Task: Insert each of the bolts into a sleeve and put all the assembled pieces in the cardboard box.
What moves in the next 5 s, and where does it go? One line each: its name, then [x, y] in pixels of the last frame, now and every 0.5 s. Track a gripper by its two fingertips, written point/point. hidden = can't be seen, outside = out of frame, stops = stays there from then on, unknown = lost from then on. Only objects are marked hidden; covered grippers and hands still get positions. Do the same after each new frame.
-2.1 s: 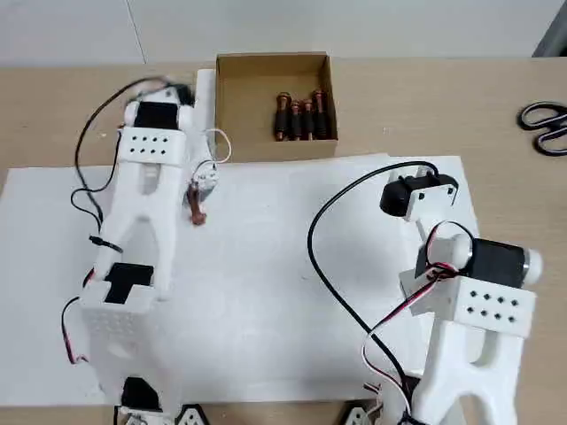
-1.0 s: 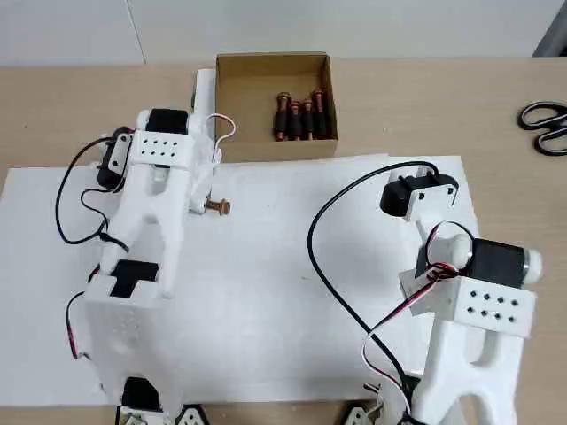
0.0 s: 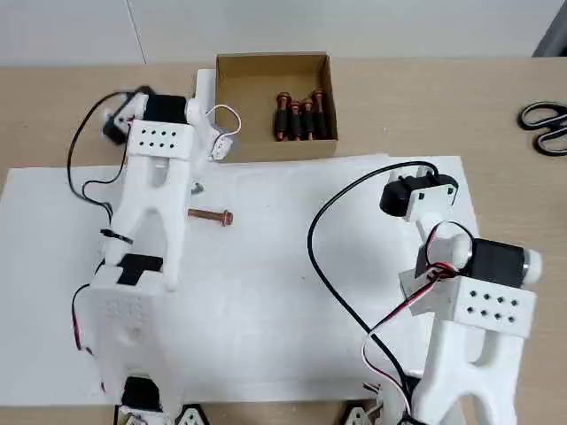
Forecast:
copper-colored bolt: [207, 215] [207, 215] [207, 215] [207, 215] [207, 215] [207, 215] [206, 218] [206, 220] [205, 222] [195, 220] [192, 179]
left gripper: [177, 204]/[199, 189] [175, 189]/[202, 184] [174, 191]/[196, 200] [175, 189]/[195, 204] [189, 197]/[198, 213] [191, 200]/[198, 217] [198, 205]/[203, 223] [204, 211]/[209, 230] [211, 216]/[214, 236] [205, 212]/[206, 222] [196, 173]/[201, 181]

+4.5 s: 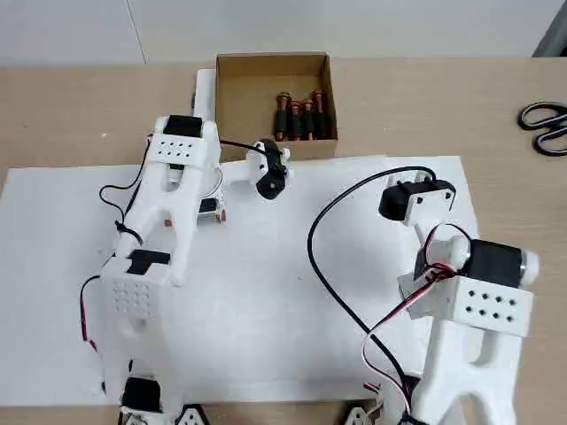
copper-colored bolt: [195, 220] [192, 179] [189, 138] [180, 126] [167, 167] [152, 195] [154, 217] [173, 229] [210, 239] [224, 240] [230, 244]
black sleeve: hidden hidden hidden hidden hidden hidden [369, 243] [319, 258] [279, 271] [268, 279] [268, 279]
left gripper: [205, 212]/[206, 222] [196, 173]/[201, 181] [187, 135]/[196, 141] [174, 122]/[186, 126] [160, 162]/[174, 166] [142, 192]/[159, 193] [136, 214]/[153, 212] [152, 226]/[167, 220] [189, 234]/[204, 229] [203, 235]/[218, 230] [212, 237]/[228, 235]
right gripper: [416, 279]/[431, 274] [416, 277]/[431, 272] [416, 275]/[431, 270] [418, 279]/[433, 272] [418, 291]/[435, 284] [425, 271]/[444, 268] [373, 253]/[392, 246] [310, 265]/[329, 254] [270, 277]/[288, 264] [259, 286]/[276, 272] [259, 286]/[276, 272]

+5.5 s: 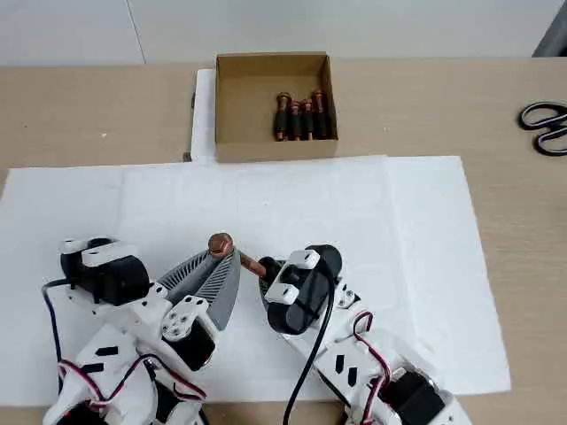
copper-colored bolt: [239, 257] [236, 251] [235, 249] [239, 252] [240, 253] [250, 264] [260, 281] [267, 284] [270, 278] [285, 264] [332, 237]
black sleeve: [274, 272] [273, 271] [271, 272] [267, 276] [265, 279] [265, 280] [266, 285] [270, 286] [272, 280] [287, 267] [333, 241]
left gripper: [220, 249]/[236, 248] [216, 243]/[232, 241] [215, 240]/[231, 238] [220, 242]/[236, 241] [220, 241]/[236, 240] [232, 252]/[247, 252] [243, 270]/[257, 272] [252, 278]/[264, 281] [211, 258]/[242, 265] [184, 243]/[219, 243] [158, 234]/[190, 227]
right gripper: [263, 279]/[283, 264] [263, 278]/[282, 263] [261, 279]/[280, 263] [257, 283]/[276, 267] [255, 285]/[274, 269] [256, 286]/[274, 269] [257, 291]/[275, 274] [260, 291]/[278, 275] [263, 286]/[280, 271] [277, 273]/[296, 259] [321, 243]/[342, 236]

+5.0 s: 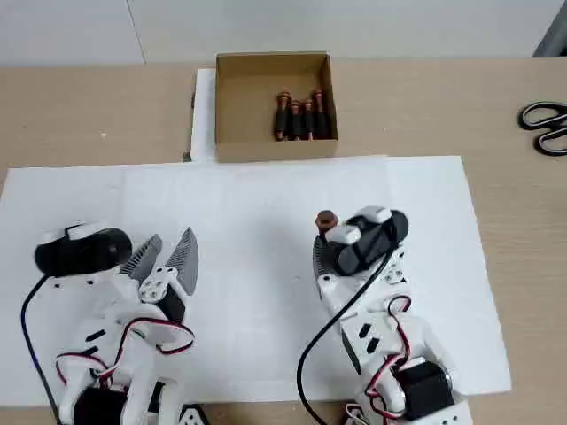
copper-colored bolt: [332, 237] [337, 152] hidden [283, 38] [261, 48] hidden hidden hidden [267, 102] stops
black sleeve: [333, 241] [338, 157] hidden [284, 44] [262, 52] hidden hidden hidden [267, 113] stops
left gripper: [158, 234]/[190, 227] [160, 241]/[175, 245] [172, 249]/[183, 251] stops
right gripper: [321, 243]/[342, 236] [326, 160]/[346, 152] [301, 73]/[320, 66] [276, 49]/[292, 44] [256, 65]/[271, 59] [260, 100]/[274, 96] [296, 97]/[314, 93] [333, 93]/[355, 91] [369, 96]/[394, 96] [403, 125]/[430, 126] [426, 182]/[453, 185]

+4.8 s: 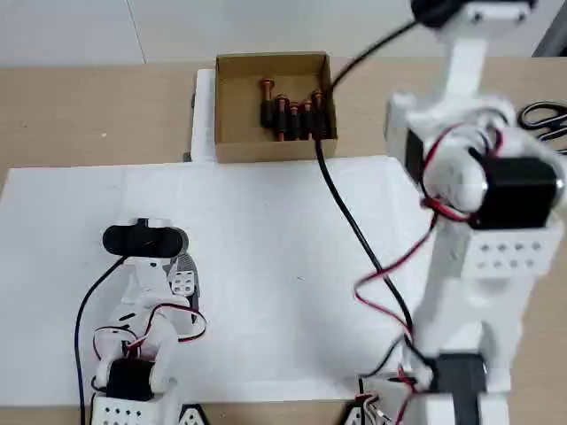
right gripper: [423, 143]/[451, 144] [428, 230]/[451, 234] [420, 264]/[437, 265] [409, 258]/[423, 257] [395, 257]/[408, 256] [390, 257]/[402, 255] stops

